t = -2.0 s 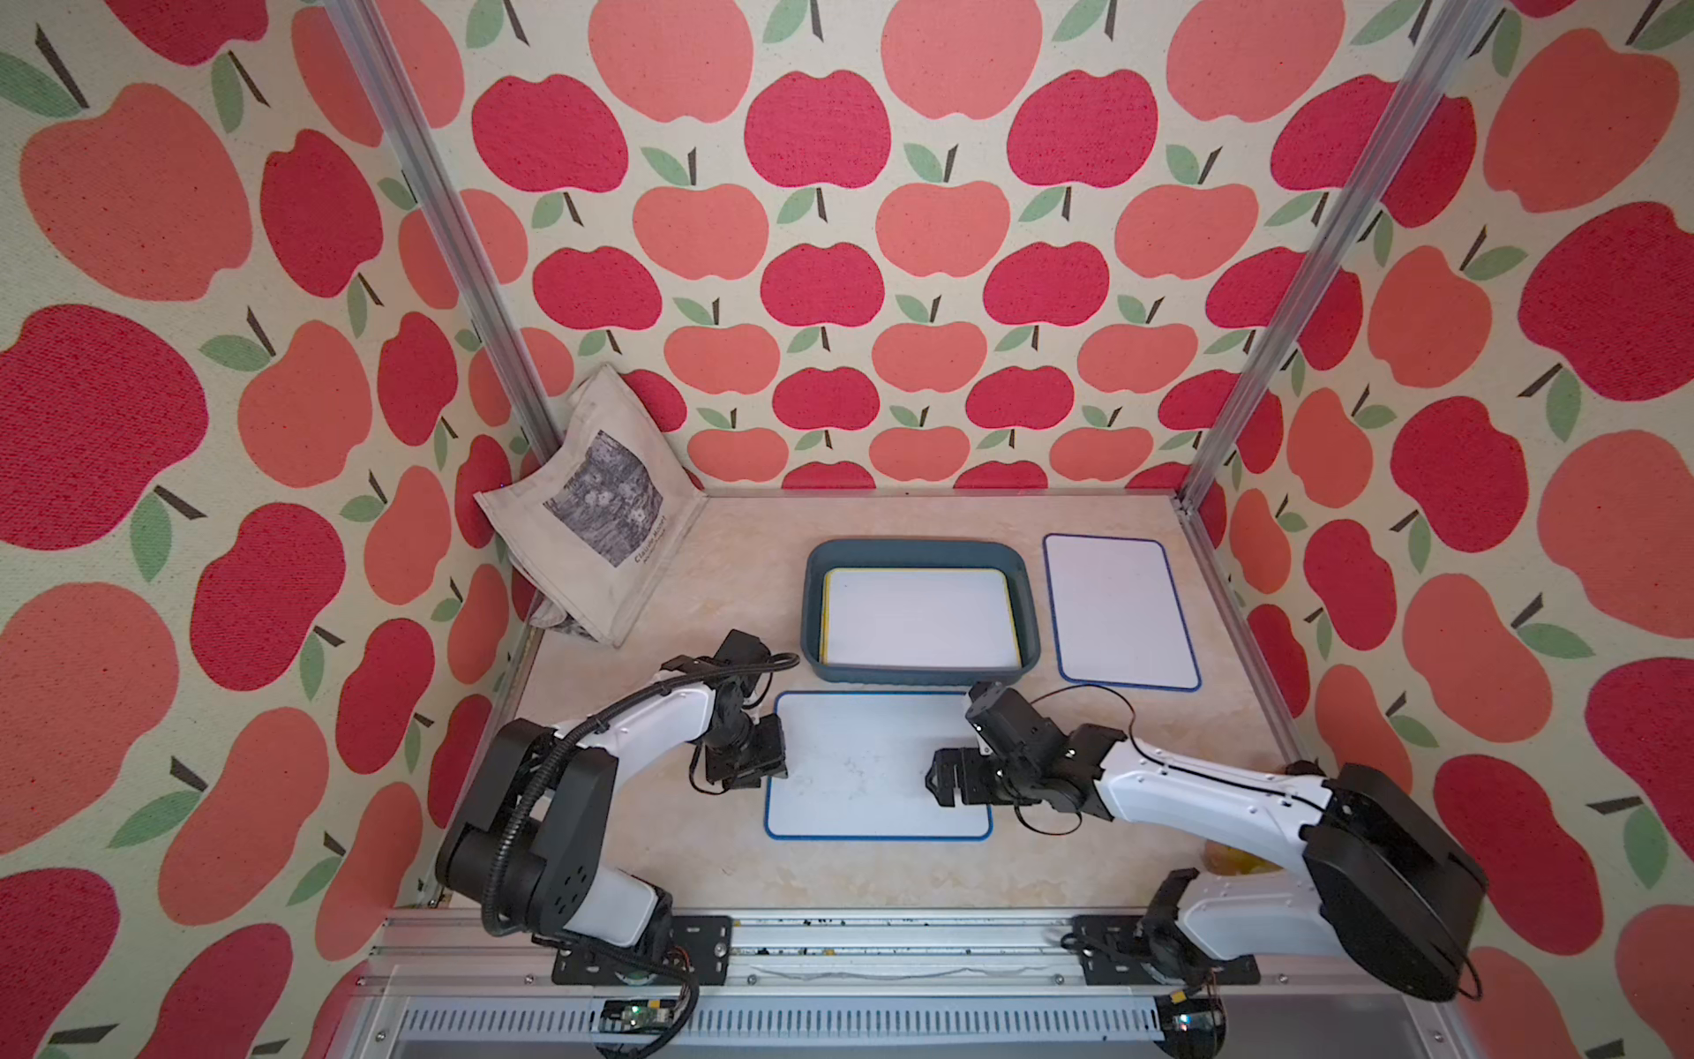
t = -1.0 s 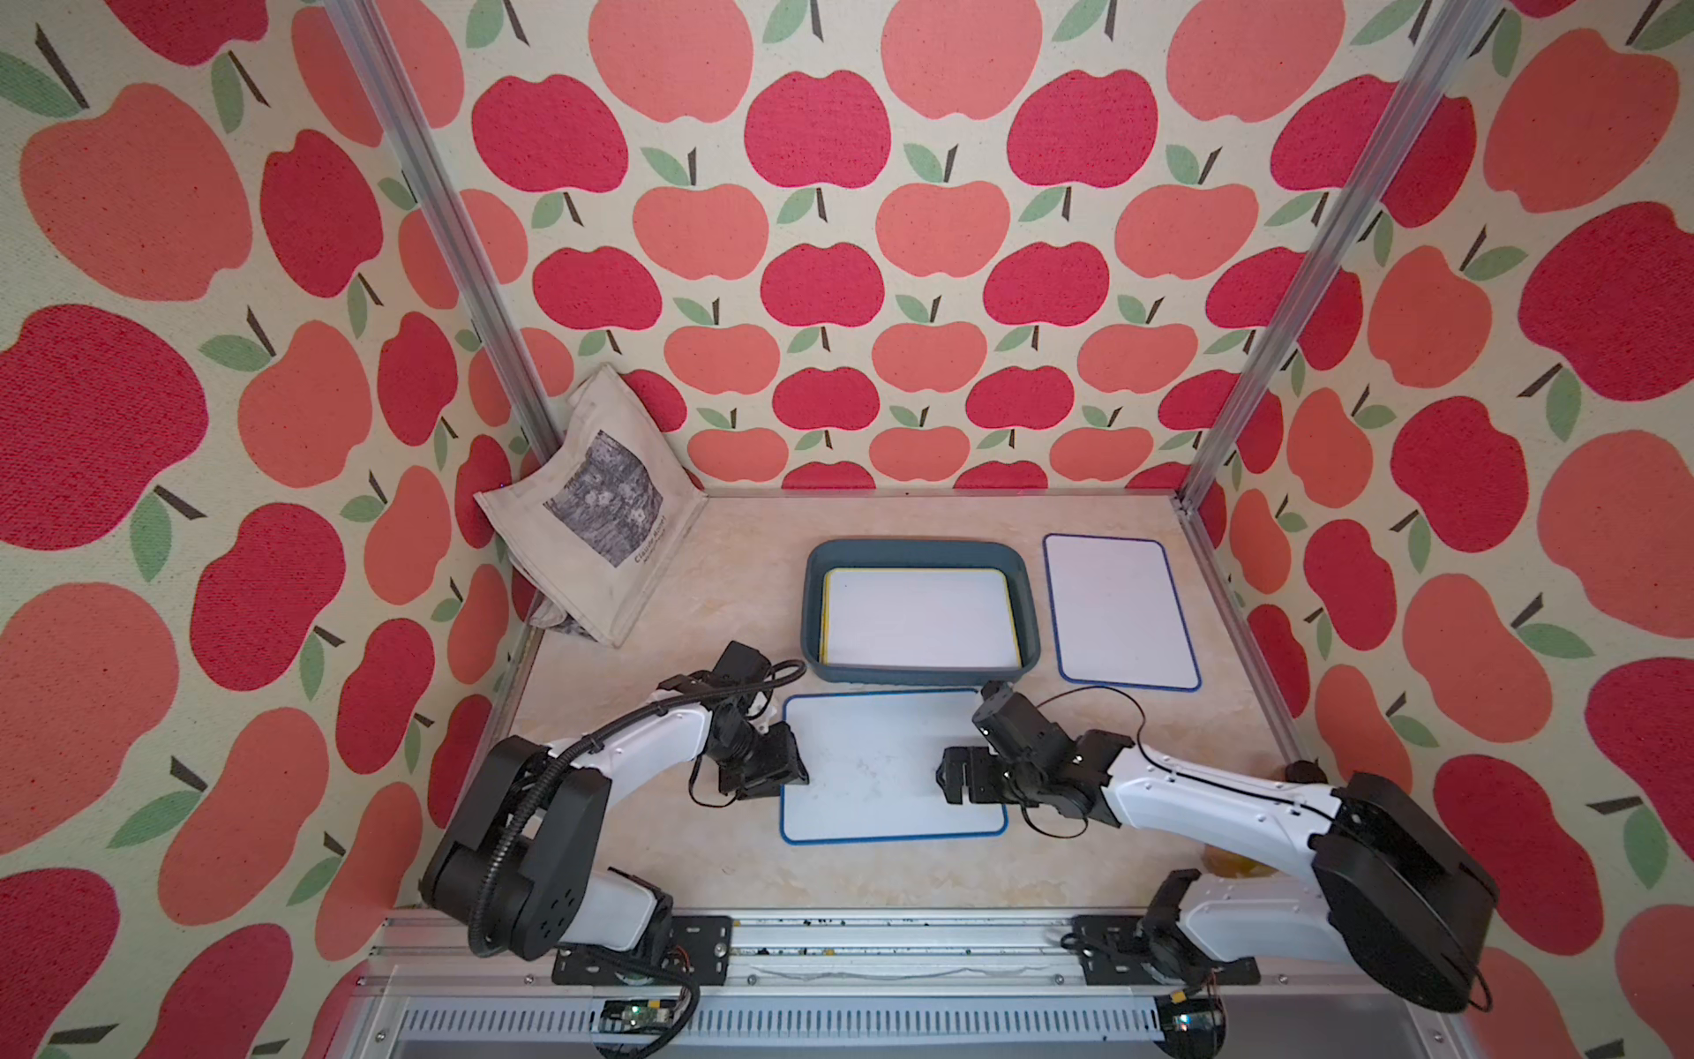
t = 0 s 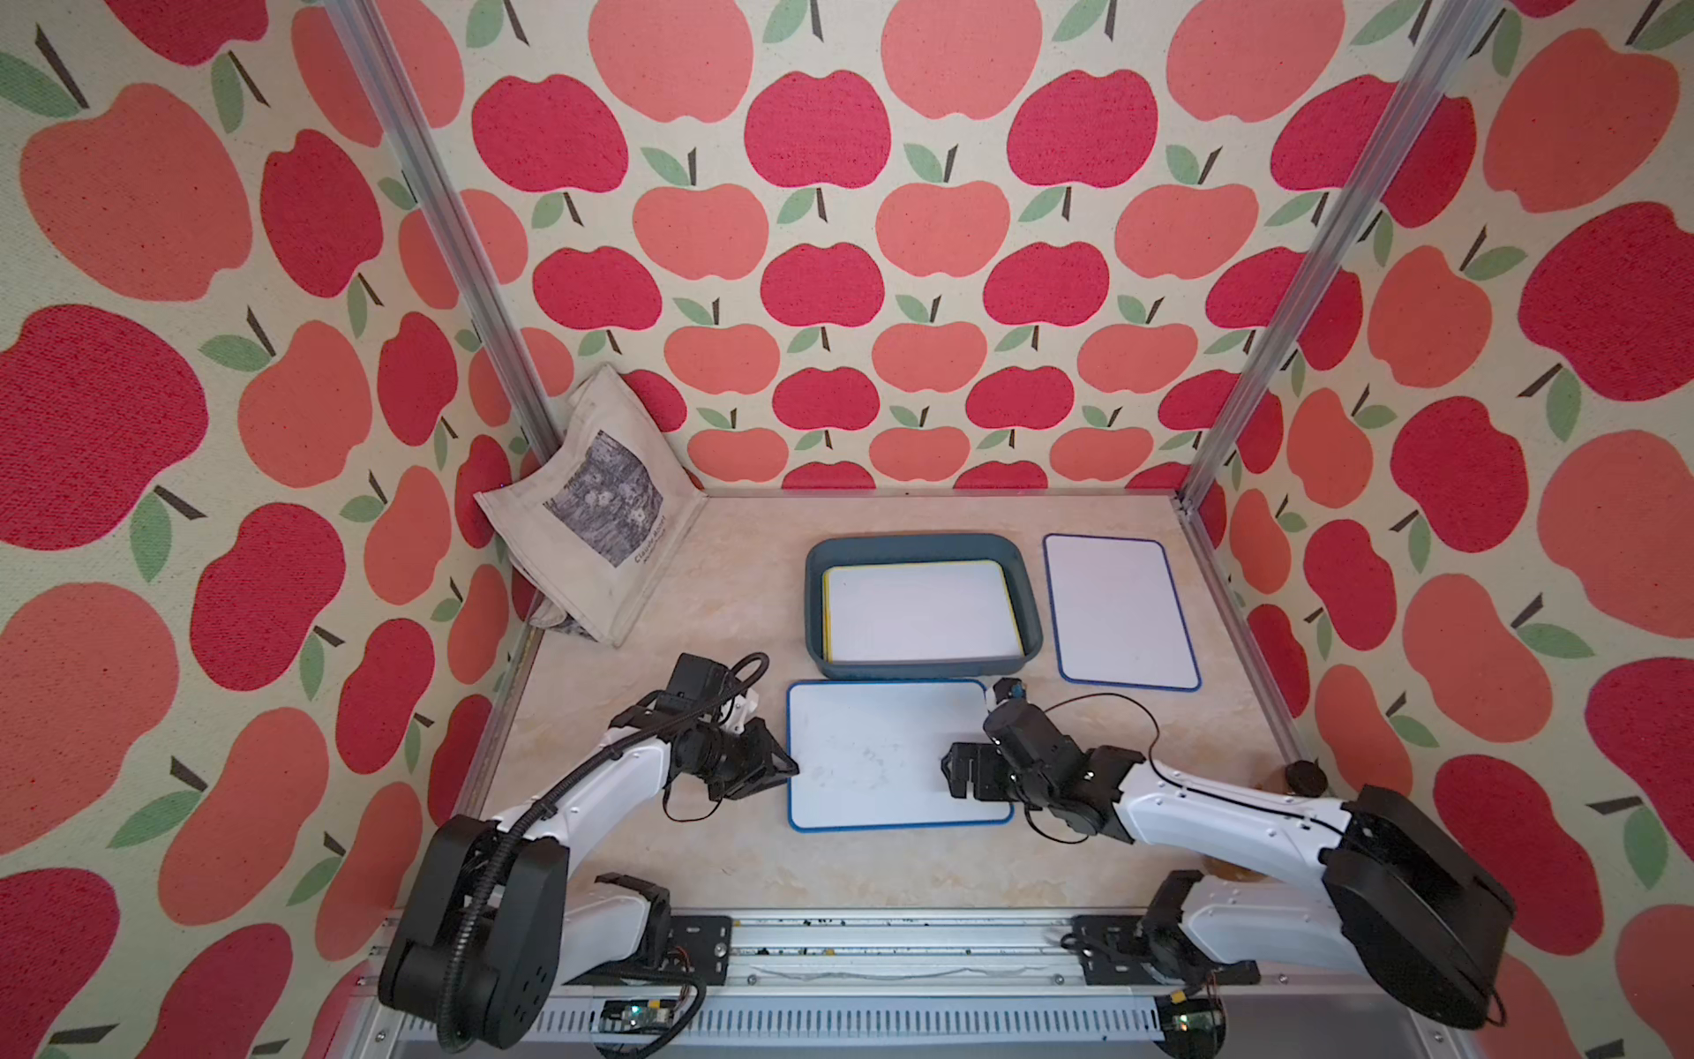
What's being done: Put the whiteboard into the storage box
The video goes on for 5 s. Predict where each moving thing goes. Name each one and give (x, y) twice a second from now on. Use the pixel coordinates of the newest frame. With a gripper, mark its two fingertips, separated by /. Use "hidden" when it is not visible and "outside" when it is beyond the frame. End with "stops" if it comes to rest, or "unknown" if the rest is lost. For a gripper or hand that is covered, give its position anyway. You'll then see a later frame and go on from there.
robot's left gripper: (790, 778)/(801, 770) (800, 769)/(804, 766) (809, 767)/(812, 765) (813, 789)/(819, 785) (788, 782)/(806, 774) (767, 788)/(799, 782) (747, 800)/(784, 793) (770, 809)/(807, 803) (788, 834)/(821, 820) stops
robot's right gripper: (939, 764)/(995, 766) (945, 764)/(1003, 767) (952, 759)/(1009, 763) (955, 751)/(1012, 756) (945, 772)/(999, 775) (935, 800)/(989, 800) (935, 800)/(988, 801) (934, 797)/(987, 798) (940, 776)/(994, 778) stops

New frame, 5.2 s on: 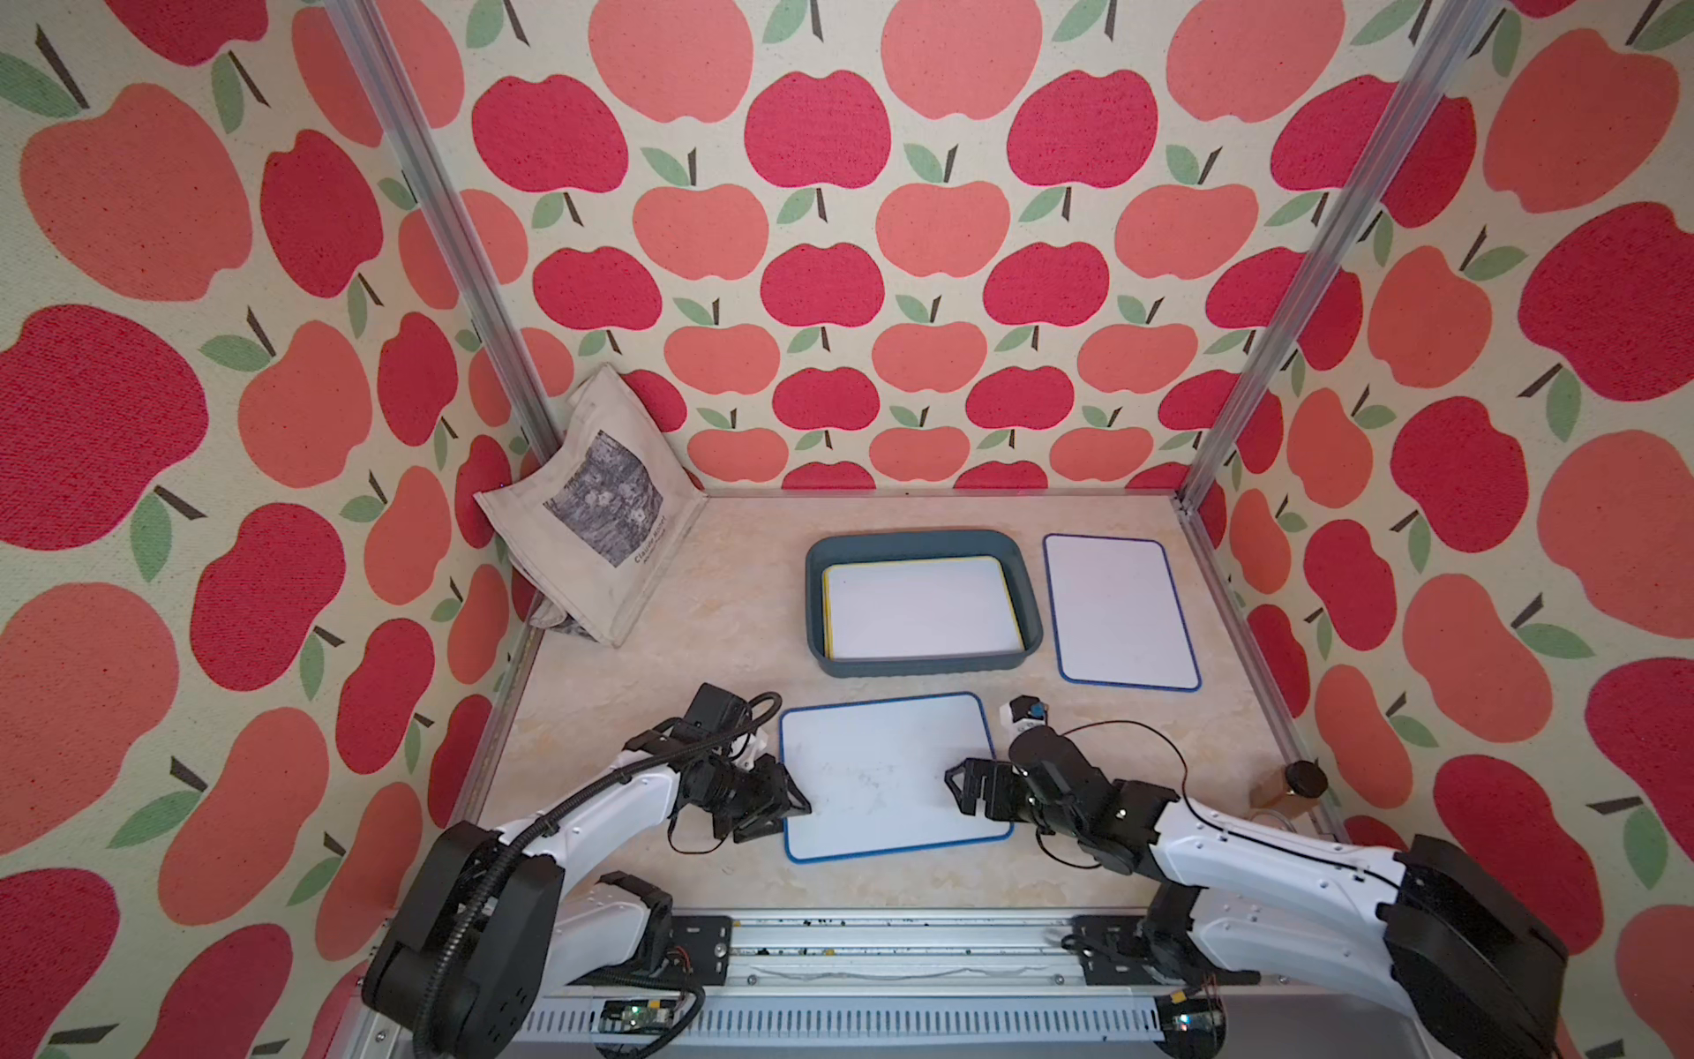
blue-framed whiteboard: (892, 776) (895, 768) (886, 768) (884, 767) (882, 764) (880, 756) (859, 735) (847, 711) (852, 667) (861, 606) (864, 553)
robot's left gripper: (787, 825)/(811, 809) (797, 805)/(810, 795) (812, 787)/(821, 780) (812, 785)/(820, 778) (812, 783)/(819, 778) (813, 772)/(815, 770) (798, 755)/(800, 754) (783, 734)/(785, 733) (791, 704)/(793, 703) (801, 627)/(802, 627) (804, 548)/(805, 547)
robot's right gripper: (943, 776)/(995, 782) (946, 775)/(999, 781) (941, 812)/(990, 814) (937, 805)/(984, 808) (936, 799)/(982, 804) (942, 789)/(990, 794) (947, 748)/(995, 752) (952, 734)/(1002, 737) (969, 729)/(1021, 733) (991, 702)/(1049, 706) (1002, 652)/(1057, 662)

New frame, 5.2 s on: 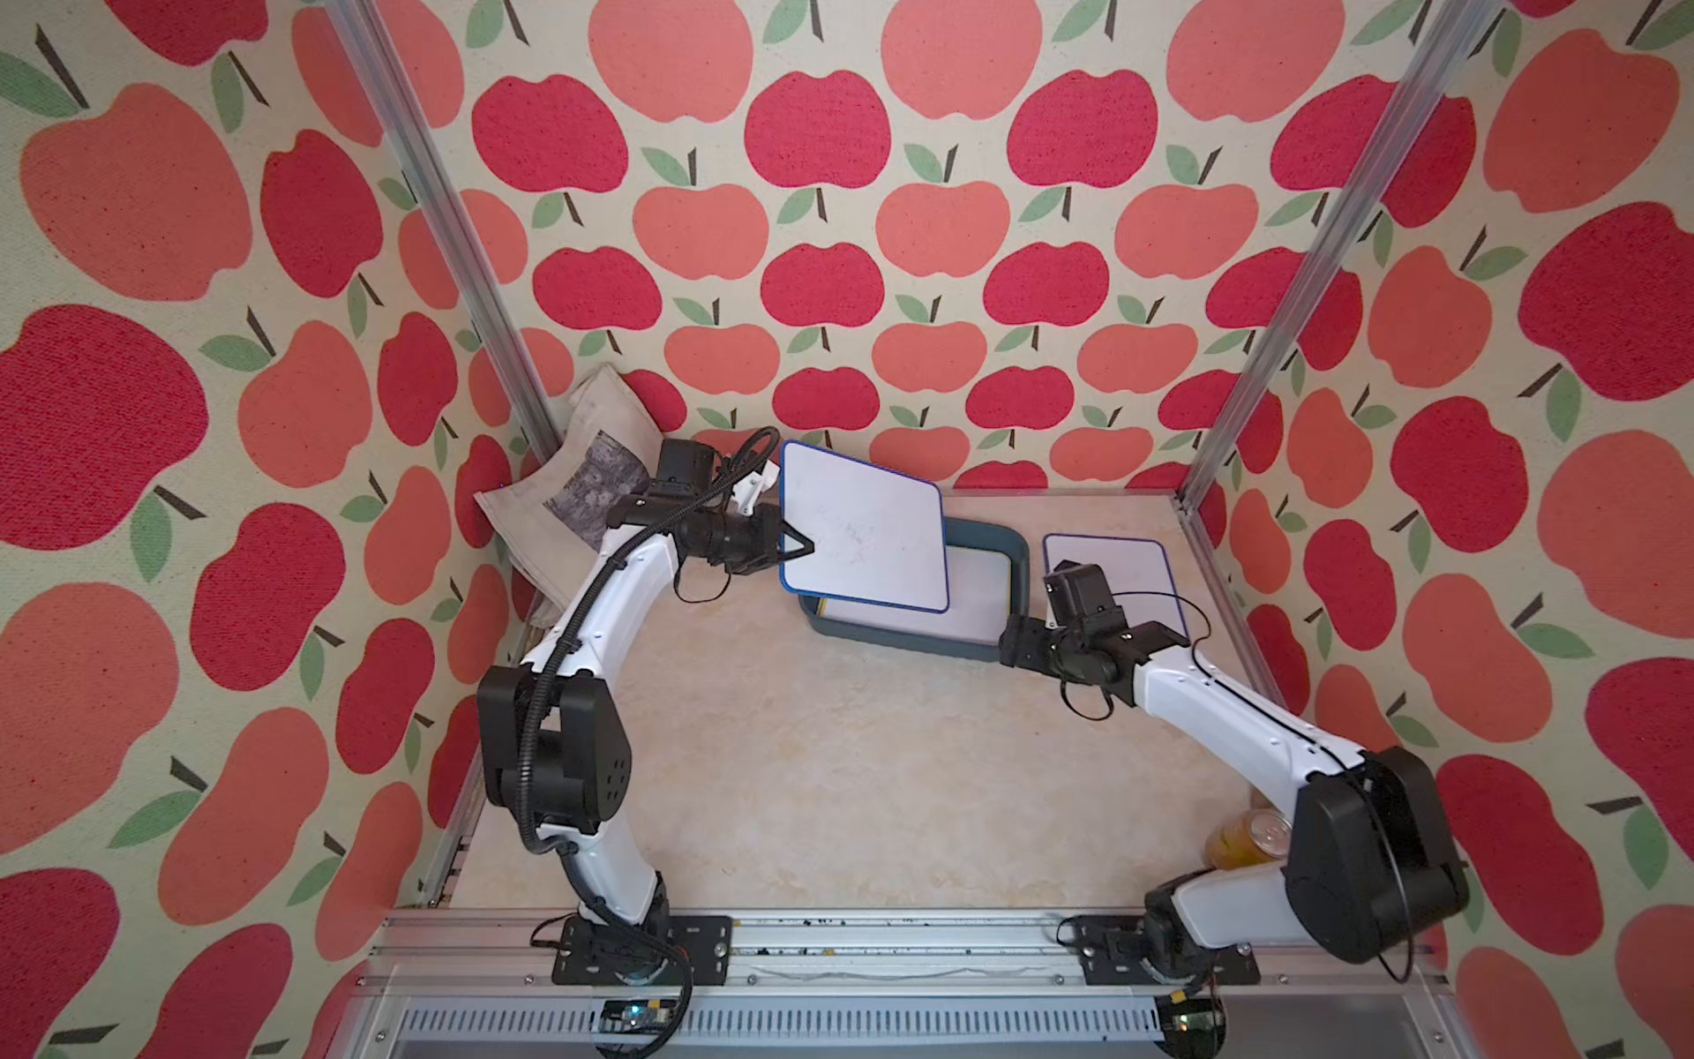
blue-framed whiteboard: (865, 532) (860, 538) (852, 553) (851, 572) (868, 583) (883, 585) stops
teal storage box: (913, 580) (913, 580) (908, 583) (893, 595) stops
robot's left gripper: (810, 546)/(811, 546) (802, 548)/(803, 547) (797, 572)/(798, 571) (793, 585)/(794, 584) (804, 591)/(805, 590) (825, 594)/(826, 593) (830, 590)/(833, 587) (829, 599)/(834, 594) (820, 613)/(827, 607) stops
robot's right gripper: (1003, 638)/(1052, 651) (998, 623)/(1024, 632) (1004, 629)/(1016, 632) (999, 632)/(1009, 633) (980, 636)/(997, 636) (977, 629)/(1018, 630) (994, 631)/(1043, 632) (1005, 645)/(1059, 646) (1015, 661)/(1071, 662) stops

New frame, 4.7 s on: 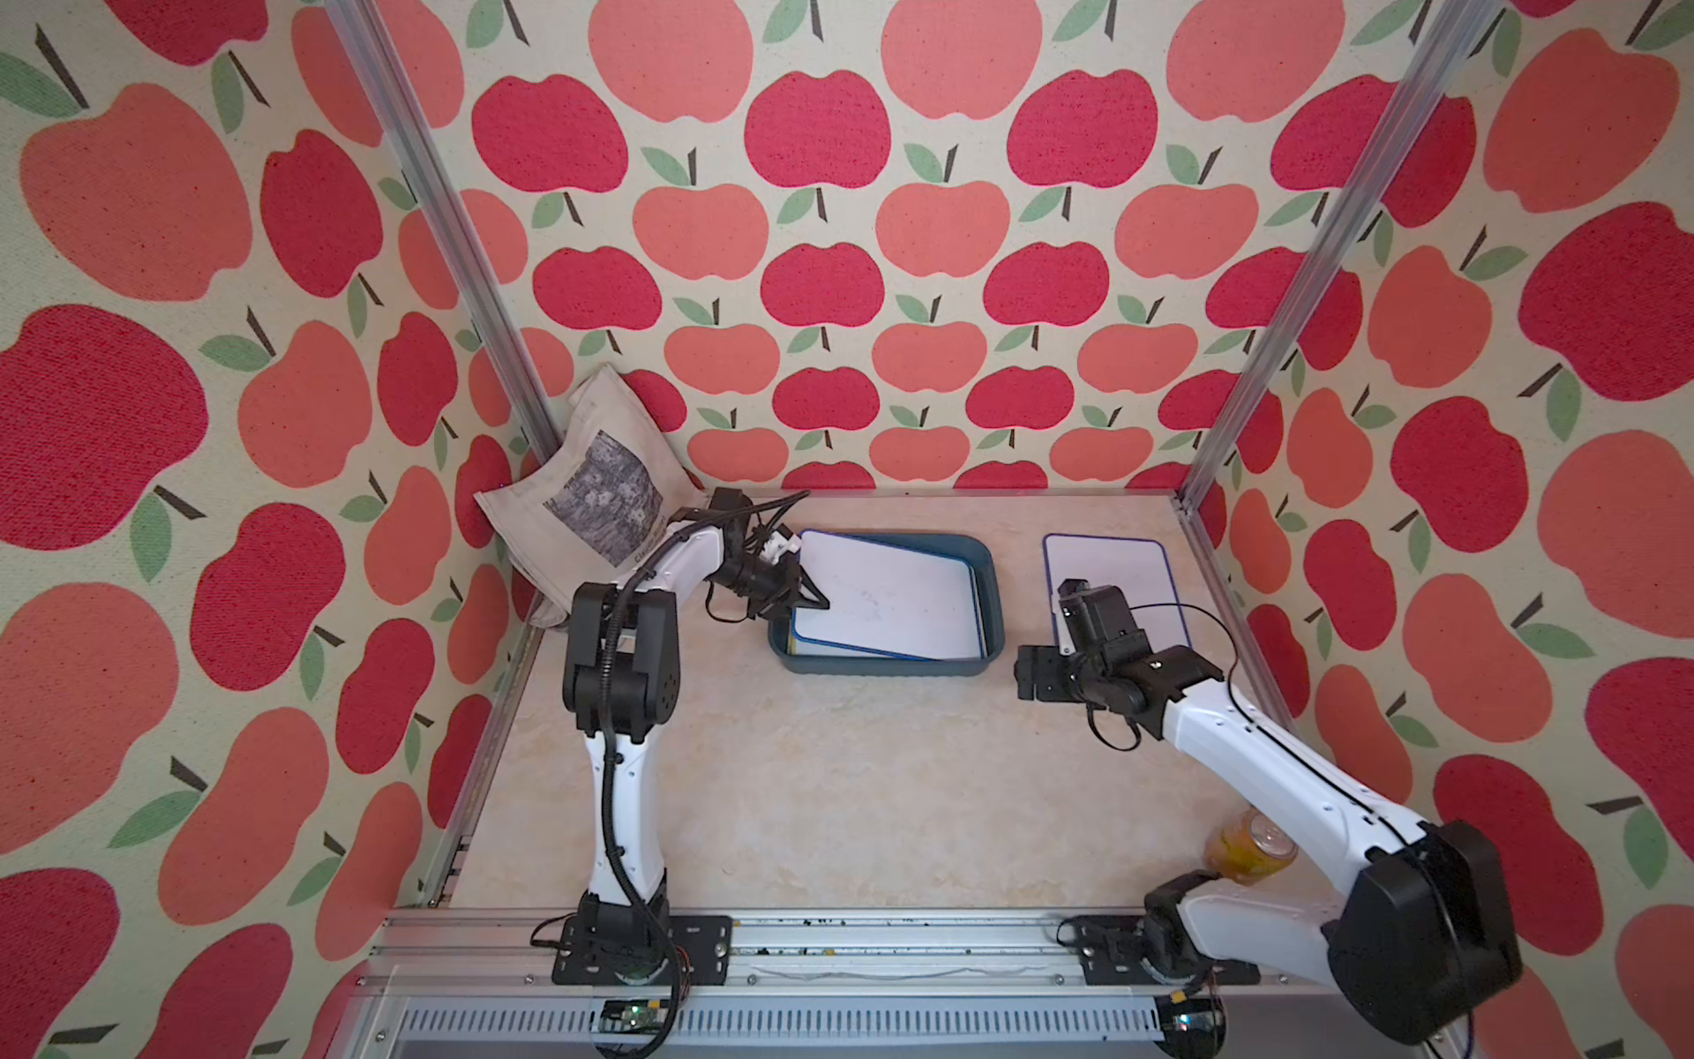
robot's left gripper: (818, 613)/(827, 606) (812, 614)/(822, 606) (799, 623)/(812, 613) (797, 626)/(812, 616) (796, 630)/(814, 623) (793, 634)/(813, 627) (794, 619)/(816, 613) (771, 627)/(796, 617) (762, 678)/(785, 667) stops

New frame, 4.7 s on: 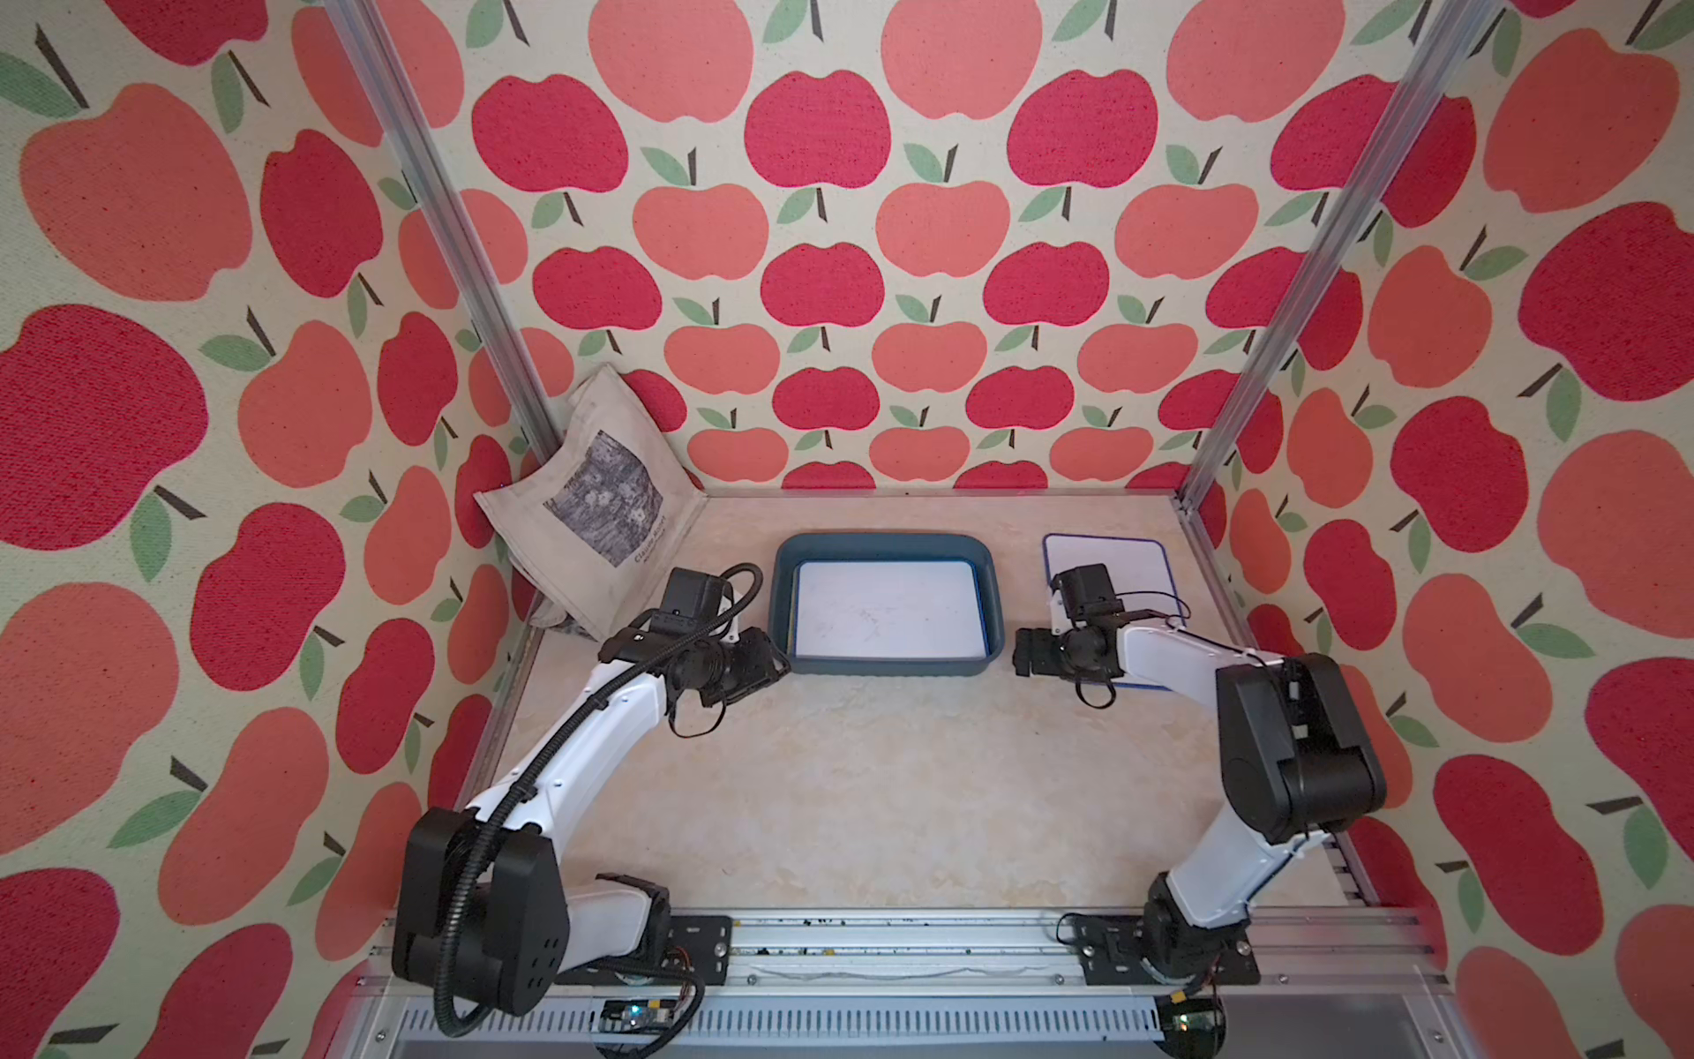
blue-framed whiteboard: (1120, 612) (1103, 623) (1077, 643) (1059, 673) (1047, 706) (1039, 722) stops
robot's left gripper: (765, 678)/(788, 667) (763, 679)/(785, 667) (759, 680)/(781, 668) (753, 690)/(775, 679) (753, 711)/(775, 699) (757, 727)/(779, 714) (797, 769)/(820, 759) (853, 793)/(878, 783) (894, 778)/(918, 770) (915, 774)/(939, 766) (922, 775)/(945, 766)
robot's right gripper: (1016, 654)/(1067, 659) (996, 669)/(1046, 672) (958, 700)/(1006, 701) (932, 721)/(979, 724) (898, 731)/(945, 734) (850, 727)/(897, 725) (919, 687)/(974, 675) (1031, 636)/(1091, 639) (1068, 637)/(1122, 652) (1067, 632)/(1117, 650) (1062, 642)/(1111, 661)

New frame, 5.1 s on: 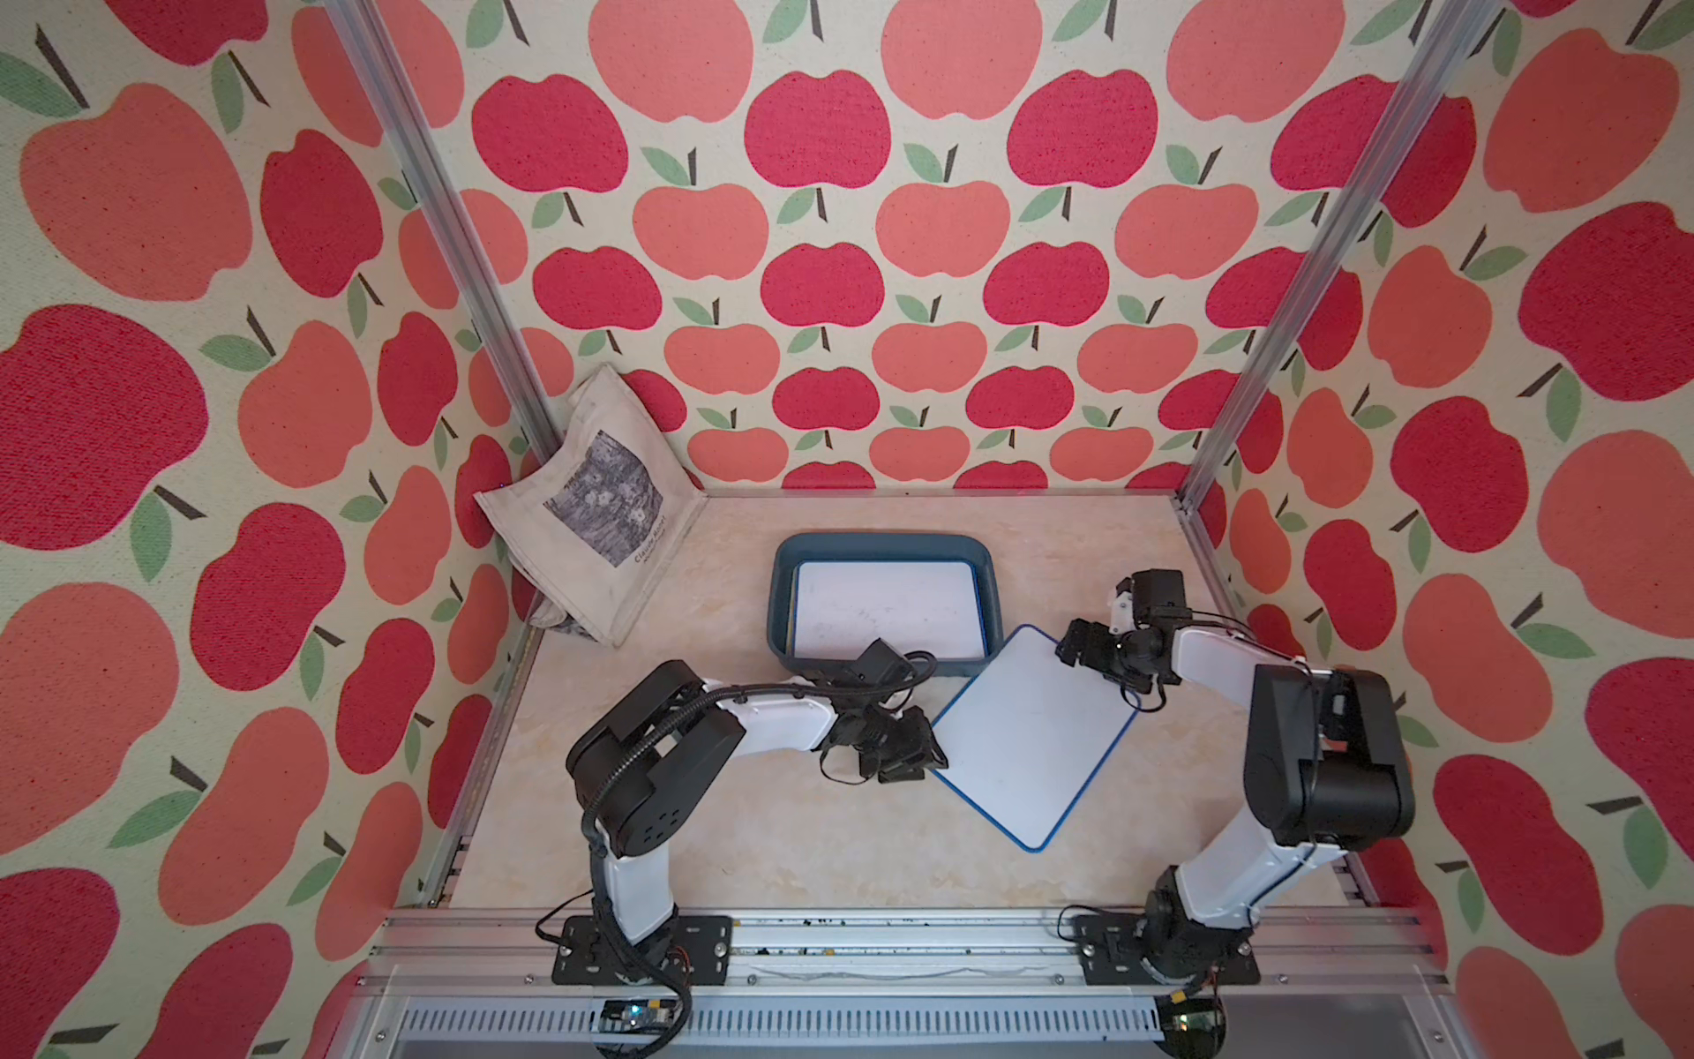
blue-framed whiteboard: (1032, 733) (1011, 745) (985, 756) (953, 761) (906, 764) (878, 770) stops
robot's left gripper: (922, 774)/(945, 764) (905, 770)/(925, 757) (876, 763)/(895, 748) (836, 752)/(856, 735) (792, 741)/(815, 727) (766, 743)/(792, 732) (768, 738)/(794, 729) (747, 773)/(778, 763) (743, 828)/(776, 817) (761, 829)/(793, 820) (773, 829)/(802, 817)
robot's right gripper: (1060, 646)/(1108, 665) (1044, 659)/(1092, 677) (1024, 678)/(1071, 694) (990, 712)/(1040, 725) (942, 726)/(994, 732) (920, 746)/(972, 750) (924, 770)/(977, 772) (937, 791)/(994, 793) (934, 801)/(990, 802) (927, 798)/(980, 801) (931, 788)/(986, 792)

